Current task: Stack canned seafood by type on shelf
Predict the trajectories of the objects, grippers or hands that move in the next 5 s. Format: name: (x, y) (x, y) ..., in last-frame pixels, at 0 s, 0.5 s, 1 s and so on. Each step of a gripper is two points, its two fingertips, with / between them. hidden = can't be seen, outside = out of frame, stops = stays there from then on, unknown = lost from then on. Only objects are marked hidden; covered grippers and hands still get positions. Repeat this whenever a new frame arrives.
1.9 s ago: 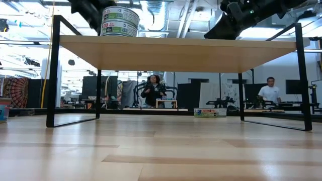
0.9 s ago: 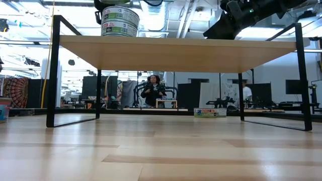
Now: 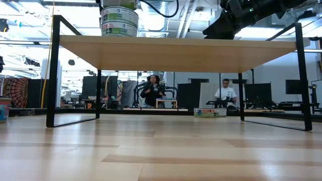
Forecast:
green-label tuna can: (216, 113) (216, 113) (216, 113) (216, 113) (216, 113) (216, 113) (216, 113) (216, 113) (223, 113) (228, 113) (232, 113)
robot's left gripper: (124, 8)/outside (125, 14)/outside (131, 22)/(131, 3) (135, 18)/(134, 1) (138, 20)/(137, 12) (132, 25)/(134, 21) (118, 57)/(124, 55) (124, 58)/(130, 55) (125, 56)/(130, 53) (125, 55)/(130, 53) (127, 53)/(132, 51)
robot's right gripper: (203, 33)/(204, 39) (203, 33)/(204, 39) (203, 32)/(204, 39) (203, 32)/(204, 39) (209, 39)/(210, 44) (219, 60)/(225, 63) (223, 97)/(231, 98) (216, 104)/(224, 105) (223, 115)/(232, 113) (237, 105)/(246, 104) (233, 100)/(242, 98)

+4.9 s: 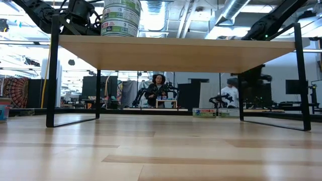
green-label tuna can: (122, 5) (122, 5) (122, 5) (122, 5) (122, 5) (122, 5) (122, 5) (122, 5) (121, 5) (115, 5) (117, 5)
green-label tuna can: (229, 113) (245, 114) (260, 115) (263, 115) stops
wooden shelf with black legs: (175, 63) (175, 63) (175, 63) (175, 63) (175, 63) (175, 63) (175, 63) (175, 63) (173, 63) (165, 63) (166, 63)
robot's left gripper: (127, 53)/(132, 51) (127, 54)/(131, 52) (126, 55)/(131, 53) (127, 55)/(132, 52) (127, 55)/(132, 52) (127, 55)/(132, 53) (127, 57)/(131, 54) (127, 57)/(131, 55) (127, 58)/(131, 55) (128, 54)/(132, 52) (123, 48)/(127, 47)
robot's right gripper: (241, 103)/(251, 101) (233, 114)/(243, 112) (266, 112)/(275, 108) (258, 101)/(266, 101) (262, 110)/(267, 110) (262, 110)/(263, 110) (263, 98)/(265, 97) (264, 101)/(264, 96) (258, 96)/(262, 94) (261, 104)/(267, 101) (266, 109)/(272, 105)

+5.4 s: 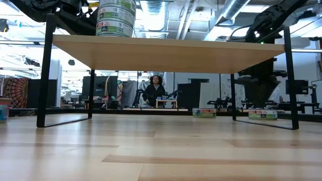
green-label tuna can: (263, 115) (260, 114) (256, 114) (256, 113) (257, 110) (258, 107) (263, 109) (272, 114) (273, 115) (272, 115) (271, 111)
robot's left gripper: (120, 45)/(124, 43) (120, 45)/(124, 43) (120, 47)/(124, 45) (119, 47)/(124, 46) (119, 47)/(124, 46) (120, 46)/(124, 45) (119, 47)/(124, 45) (118, 51)/(122, 50) (119, 50)/(123, 48) (120, 49)/(123, 48) (120, 47)/(124, 46)
robot's right gripper: (257, 104)/(266, 101) (256, 110)/(262, 108) (247, 103)/(253, 101) (247, 114)/(251, 113) (246, 117)/(250, 116) (247, 115)/(252, 114) (249, 121)/(253, 120) (237, 102)/(241, 101) (260, 106)/(260, 105) (265, 109)/(265, 108) (262, 115)/(262, 115)

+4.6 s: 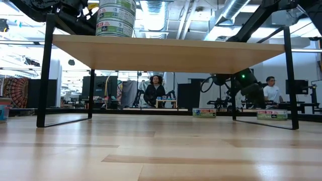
green-label tuna can: (118, 5) (118, 5) (118, 5) (118, 5) (118, 5) (118, 5) (118, 5) (118, 5) (118, 5) (120, 5) (132, 11)
green-label tuna can: (272, 115) (270, 110) (267, 107) (265, 107) (265, 107) (264, 107) (257, 100) (225, 66) (193, 32) (176, 11) hidden
robot's left gripper: (120, 48)/(124, 47) (120, 47)/(124, 46) (120, 47)/(124, 46) (120, 48)/(124, 46) (120, 47)/(124, 46) (118, 46)/(122, 44) (116, 45)/(119, 42) (123, 29)/(121, 24) (122, 7)/(122, 5) outside outside
robot's right gripper: (265, 110)/(265, 109) (261, 115)/(261, 115) (251, 111)/(251, 111) (246, 91)/(251, 89) (261, 92)/(275, 86) (258, 104)/(272, 102) (260, 105)/(267, 103) (241, 86)/(246, 87) (193, 33)/(196, 40) outside/(174, 1) outside

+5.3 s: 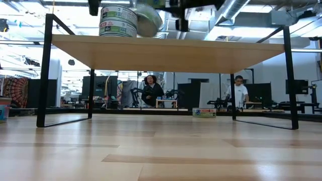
green-label tuna can: (146, 21) (165, 71) (163, 112) stops
green-label tuna can: (150, 1) (155, 18) (144, 1) (133, 2) hidden hidden hidden hidden (116, 0) (119, 1) (118, 1)
robot's left gripper: outside outside outside outside outside outside outside outside outside outside outside/(113, 3)
robot's right gripper: outside/(156, 6) (158, 9)/(161, 21) outside outside outside outside outside outside/(148, 17) outside/(165, 19) (193, 2)/(197, 23) (200, 3)/(205, 24)

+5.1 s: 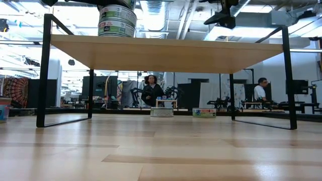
robot's left gripper: outside/(113, 2) outside outside outside (123, 7)/(124, 5) (127, 57)/(129, 56) (140, 89)/(143, 87) (157, 82)/(158, 82) (157, 96)/(160, 93) (158, 104)/(160, 102) (150, 98)/(151, 97)
robot's right gripper: (200, 3)/(205, 24) (199, 1)/(203, 22) outside/(203, 21) (200, 8)/(204, 26) (196, 46)/(202, 57) (193, 52)/(198, 60) (198, 52)/(202, 59) (205, 34)/(209, 43) (209, 38)/(213, 47) (195, 64)/(199, 70) (180, 97)/(184, 101)

